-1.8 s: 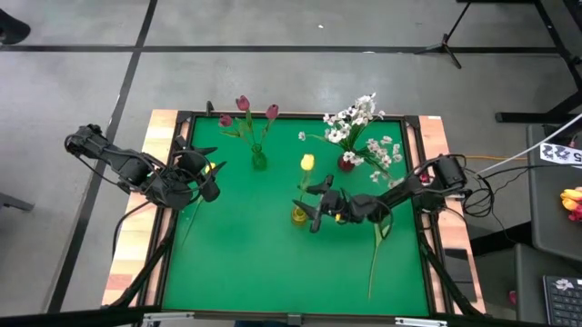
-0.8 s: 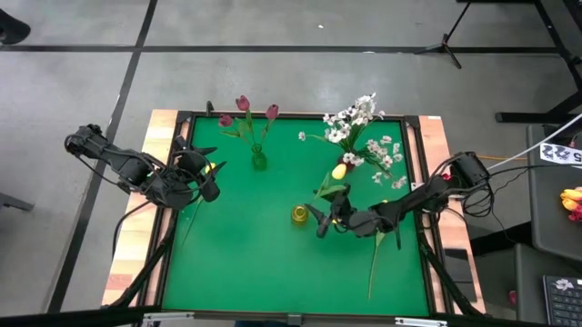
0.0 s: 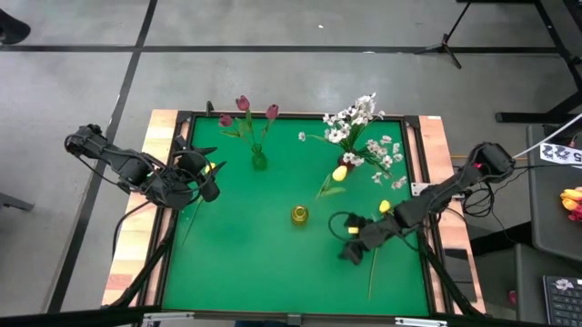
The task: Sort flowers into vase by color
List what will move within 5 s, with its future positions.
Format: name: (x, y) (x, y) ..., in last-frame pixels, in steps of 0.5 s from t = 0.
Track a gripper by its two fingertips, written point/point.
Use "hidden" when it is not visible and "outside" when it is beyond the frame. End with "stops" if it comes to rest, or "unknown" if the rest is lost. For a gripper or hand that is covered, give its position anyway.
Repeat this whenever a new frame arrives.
yellow tulip: (377, 243) (377, 243) (377, 243) (377, 243) (377, 243) (376, 243) (371, 244) (351, 249) (336, 240) (331, 202) (298, 197)
robot's right gripper: (337, 257)/(343, 249) (380, 304)/(389, 299) (380, 258)/(392, 256) (373, 248)/(387, 247) (370, 247)/(384, 246) (374, 246)/(381, 246) (373, 244)/(374, 244) (350, 259)/(350, 259) (332, 248)/(332, 248) (327, 197)/(327, 196) (300, 196)/(300, 195)

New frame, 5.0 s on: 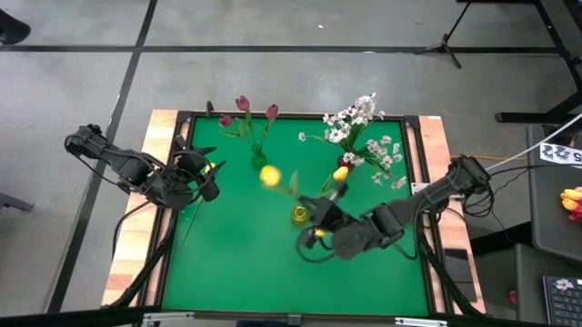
yellow tulip: (325, 189) (325, 189) (323, 188) (322, 187) (322, 186) (322, 186) (323, 186) (310, 182) (315, 183) stops
yellow tulip: (298, 197) (290, 207) (303, 201) (315, 194) (314, 192) (306, 191) (302, 190) (298, 189) (297, 193) (291, 190) (286, 187)
robot's right gripper: (300, 196)/(300, 195) (282, 205)/(282, 205) (320, 192)/(320, 192) (312, 194)/(312, 193) (304, 195)/(305, 195) (300, 193)/(301, 192) (298, 194)/(299, 193) (297, 195)/(298, 193) (296, 199)/(298, 192) (295, 202)/(299, 192) (300, 212)/(303, 200)

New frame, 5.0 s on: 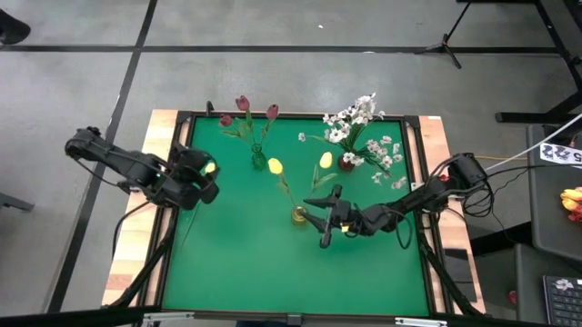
yellow tulip: (198, 202) (198, 202) (198, 202) (198, 202) (198, 202) (198, 203) (199, 203) (208, 201) (237, 194) (249, 188) (247, 185)
robot's left gripper: (211, 158)/(219, 169) (204, 177)/(212, 186) (205, 188)/(213, 196) (204, 187)/(213, 195) (200, 189)/(208, 197) (202, 195)/(210, 203) (206, 196)/(207, 198) (215, 196)/(215, 196) (242, 194)/(242, 194) (252, 189)/(252, 189) (249, 193)/(249, 193)
robot's right gripper: (300, 212)/(303, 200) (301, 213)/(304, 201) (300, 214)/(303, 202) (300, 216)/(303, 204) (300, 216)/(302, 205) (300, 216)/(302, 205) (300, 216)/(302, 205) (302, 225)/(304, 214) (305, 234)/(306, 222) (305, 242)/(304, 229) (287, 221)/(289, 209)

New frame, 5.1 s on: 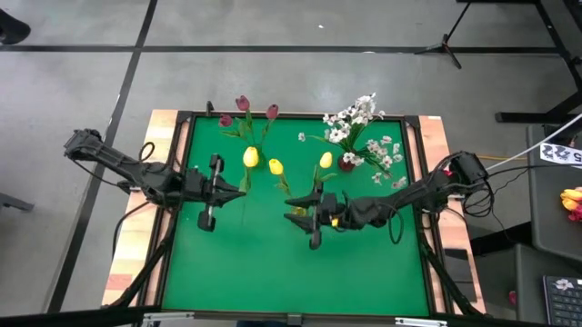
yellow tulip: (246, 184) (256, 191) (264, 196) (267, 189) (267, 189) (269, 188) (271, 187) (282, 198) (300, 217) (311, 204) (305, 202)
robot's left gripper: (246, 193)/(246, 193) (256, 198)/(256, 198) (262, 203)/(262, 203) (267, 195)/(267, 195) (267, 195)/(267, 195) (269, 192)/(269, 192) (271, 193)/(271, 196) (270, 194)/(271, 209) (269, 188)/(271, 203) (270, 194)/(271, 209) (270, 194)/(271, 208)
robot's right gripper: (285, 216)/(286, 203) (272, 206)/(273, 194) (271, 203)/(273, 191) (271, 215)/(271, 202) (269, 201)/(269, 189) (269, 196)/(270, 195) (270, 197)/(270, 196) (279, 198)/(279, 198) (291, 221)/(291, 221) (309, 202)/(309, 202) (303, 204)/(303, 204)

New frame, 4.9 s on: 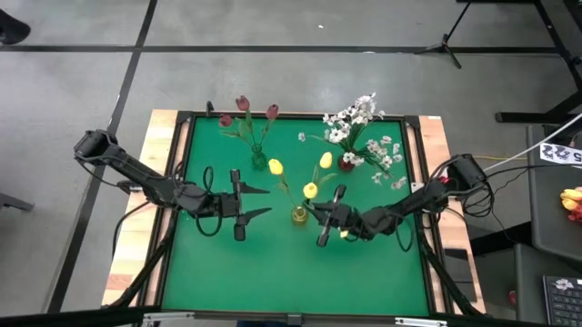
yellow tulip: (306, 203) (303, 202) (299, 202) (294, 205) (288, 209) stops
robot's left gripper: (270, 194)/(271, 208) (270, 194)/(271, 208) (270, 194)/(271, 208) (270, 192)/(272, 207) (269, 193)/(270, 208) (247, 181)/(248, 196) (217, 158)/(218, 174) (188, 190)/(177, 204) (188, 210)/(175, 222) (204, 208)/(192, 220) (195, 188)/(186, 201)
robot's right gripper: (303, 203)/(303, 203) (302, 203)/(302, 203) (298, 202)/(299, 202) (297, 206)/(300, 200) (297, 207)/(300, 199) (316, 209)/(318, 199) (369, 194)/(373, 182) (405, 226)/(397, 215) (389, 208)/(383, 197) (386, 201)/(381, 191) (383, 203)/(379, 193)

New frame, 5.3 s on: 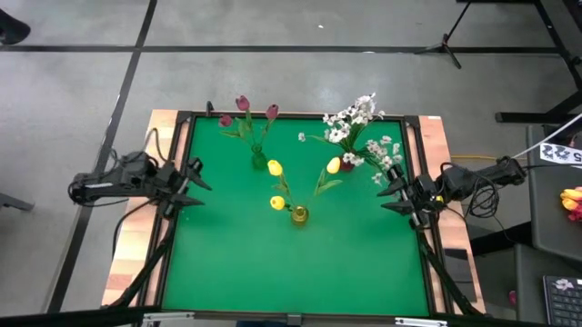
robot's left gripper: (210, 190)/(203, 202) (225, 190)/(220, 202) (228, 189)/(223, 201) (228, 184)/(225, 197) stops
robot's right gripper: (381, 205)/(377, 196) (378, 208)/(374, 199) (371, 210)/(368, 201) (365, 204)/(363, 195) (370, 218)/(367, 209) stops

